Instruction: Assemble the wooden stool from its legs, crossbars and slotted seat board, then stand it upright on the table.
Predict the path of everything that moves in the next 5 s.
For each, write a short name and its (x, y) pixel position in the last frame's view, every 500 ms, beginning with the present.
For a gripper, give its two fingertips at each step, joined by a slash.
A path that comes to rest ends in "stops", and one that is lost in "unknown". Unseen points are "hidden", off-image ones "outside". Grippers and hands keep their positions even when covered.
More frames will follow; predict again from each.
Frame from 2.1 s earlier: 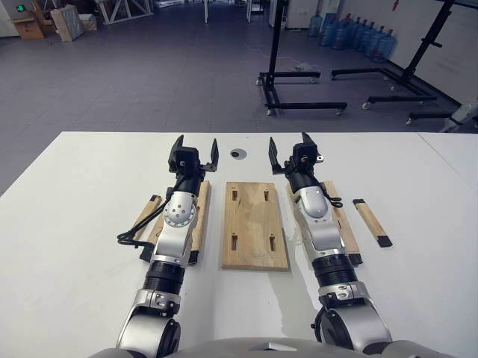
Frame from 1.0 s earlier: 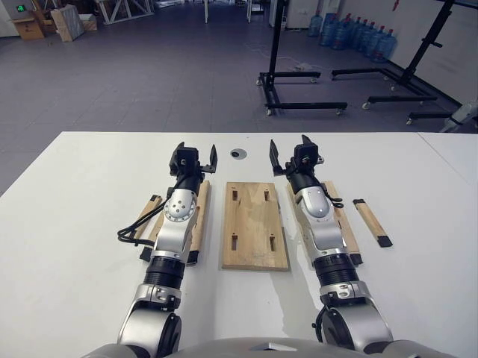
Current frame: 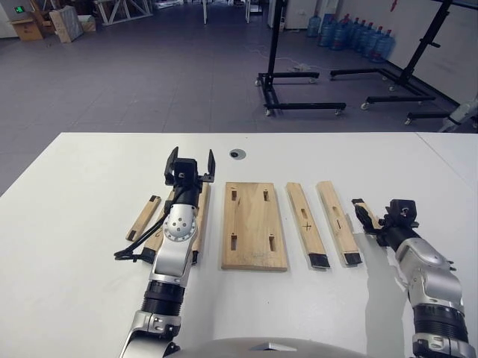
short wooden crossbar: (372, 222) (366, 222) (356, 181) (303, 131) (230, 150) (231, 159) (225, 158) (177, 148) (163, 180) (156, 190) (154, 190)
left gripper: (178, 146)/(211, 149) (179, 146)/(212, 149) (185, 144)/(218, 147) (207, 138)/(230, 139) (225, 139)/(233, 136) (222, 144)/(229, 142) (215, 143)/(221, 141) (168, 132)/(174, 130) (158, 166)/(164, 164) (152, 175)/(158, 174) (151, 175)/(156, 174)
right gripper: (356, 205)/(388, 207) (354, 223)/(380, 221) (350, 184)/(366, 182) (299, 139)/(313, 133) (231, 161)/(240, 151) (230, 168)/(239, 158) (230, 172)/(239, 161) (255, 165)/(272, 152) (261, 160)/(282, 149) (261, 164)/(282, 153) (260, 167)/(281, 155)

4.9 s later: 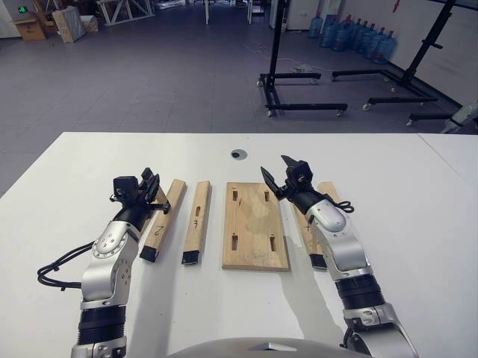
left gripper: (153, 175)/(158, 174) (143, 175)/(149, 174) (141, 173)/(146, 172) (145, 176)/(150, 174) (150, 177)/(156, 176) (153, 177)/(161, 176) (151, 169)/(165, 169) (151, 157)/(168, 157) (152, 142)/(171, 142) (151, 136)/(167, 135) (100, 125)/(124, 123)
right gripper: (261, 166)/(281, 155) (259, 168)/(279, 156) (258, 170)/(277, 157) (257, 169)/(277, 157) (258, 169)/(277, 156) (257, 169)/(276, 156) (257, 168)/(276, 155) (256, 167)/(275, 154) (253, 166)/(273, 153) (252, 164)/(272, 151) (260, 172)/(281, 160)

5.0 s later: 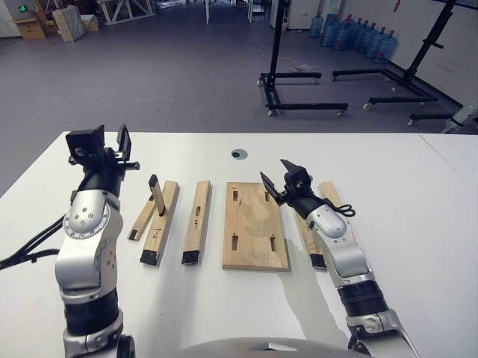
short wooden crossbar: (158, 195) (158, 195) (158, 195) (158, 196) (159, 196) (163, 192) (180, 172) (198, 153) (212, 152) (219, 158) (220, 160)
wooden leg marked 2: (161, 222) (161, 222) (161, 222) (161, 222) (162, 223) (169, 219) (200, 199) (230, 178) (250, 179) (256, 185) (257, 188)
left gripper: (100, 125)/(124, 123) (143, 225)/(167, 225) (143, 223)/(167, 223) (145, 224)/(167, 225) (149, 228)/(168, 229) (157, 228)/(173, 230) (185, 212)/(199, 216) (212, 196)/(225, 202) (228, 197)/(241, 206) (233, 202)/(246, 213) (234, 205)/(247, 216)
right gripper: (260, 172)/(281, 160) (264, 180)/(285, 168) (264, 170)/(285, 159) (264, 165)/(285, 154) (263, 164)/(285, 153) (262, 161)/(283, 152) (260, 154)/(276, 149) (258, 147)/(268, 147) (251, 145)/(258, 150) (254, 149)/(252, 151) (254, 155)/(255, 156)

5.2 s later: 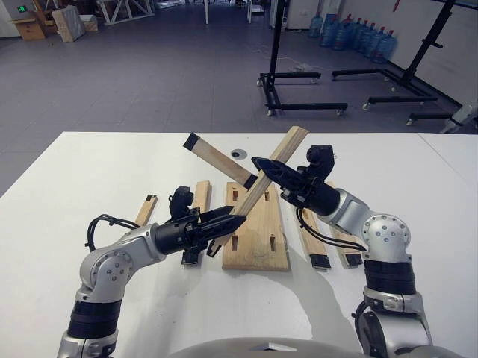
short wooden crossbar: (221, 161) (244, 150) (254, 153) (249, 169) (249, 176) (249, 179) (250, 179) (250, 181) (247, 184) (243, 186) (243, 186)
wooden leg marked 2: (258, 190) (281, 167) (289, 159) (285, 170) (286, 175) (287, 178) (289, 177) (288, 178) (284, 180) (280, 182) (279, 181)
slotted wooden seat board: (254, 226) (254, 226) (254, 226) (253, 231) (252, 239) (252, 245) (252, 246) (252, 248) (251, 254) stops
right gripper: (252, 157)/(257, 160) (269, 151)/(272, 142) (273, 159)/(276, 143) (269, 175)/(269, 157) (270, 182)/(270, 163) (272, 185)/(271, 166) (273, 184)/(272, 165) (273, 185)/(271, 167) (270, 186)/(268, 170) (267, 187)/(264, 174) (267, 187)/(263, 173)

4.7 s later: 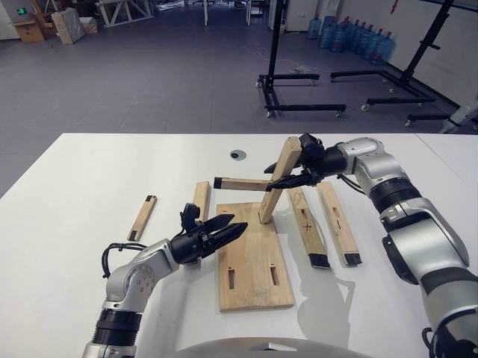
wooden leg marked 2: (280, 181) (279, 181) (279, 183) (282, 186) (283, 186) (281, 184) (283, 183) (281, 185) (281, 185) (285, 190) (286, 188)
slotted wooden seat board: (251, 257) (250, 257) (249, 258) (246, 262) (246, 263) (246, 263) (248, 264) (249, 263) (249, 263) (245, 266) (243, 260)
left gripper: (235, 215)/(248, 223) (233, 214)/(246, 222) (230, 213)/(244, 220) (227, 213)/(240, 219) (225, 213)/(242, 227) (233, 225)/(250, 242) (237, 228)/(255, 245) (237, 228)/(255, 245) (237, 228)/(255, 245) (237, 228)/(255, 245) (237, 222)/(256, 236)
right gripper: (267, 186)/(264, 172) (266, 187)/(262, 173) (267, 194)/(265, 176) (274, 216)/(281, 185) (292, 186)/(306, 150) (309, 117)/(334, 79) (274, 65)/(303, 42) (238, 153)/(257, 123) (266, 118)/(285, 87) (268, 162)/(281, 128) (296, 154)/(321, 133)

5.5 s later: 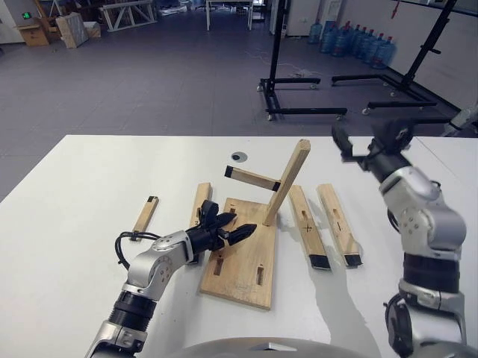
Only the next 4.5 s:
short wooden crossbar: (252, 178) (249, 174) (246, 169) stops
wooden leg marked 2: (287, 183) (283, 178) (279, 173) stops
slotted wooden seat board: (242, 252) (238, 245) (235, 239) stops
wooden leg marked 1: (339, 222) (338, 223) (337, 224) (345, 141) (299, 82) (214, 158) (209, 183) (211, 185) (212, 188) (214, 190)
left gripper: (237, 214)/(257, 225) (230, 211)/(251, 219) (222, 208)/(246, 213) (208, 188)/(230, 195) (201, 173)/(219, 183) (215, 177)/(222, 190) (213, 168)/(214, 179) (211, 168)/(212, 177) (209, 168)/(210, 175) (208, 169)/(208, 174)
right gripper: (333, 125)/(375, 123) (333, 178)/(369, 177) (334, 231)/(363, 231) (336, 175)/(362, 175) (298, 134)/(319, 128) (237, 207)/(247, 192) (237, 227)/(245, 210) (240, 231)/(247, 212) (243, 234)/(249, 214) (246, 236)/(250, 216)

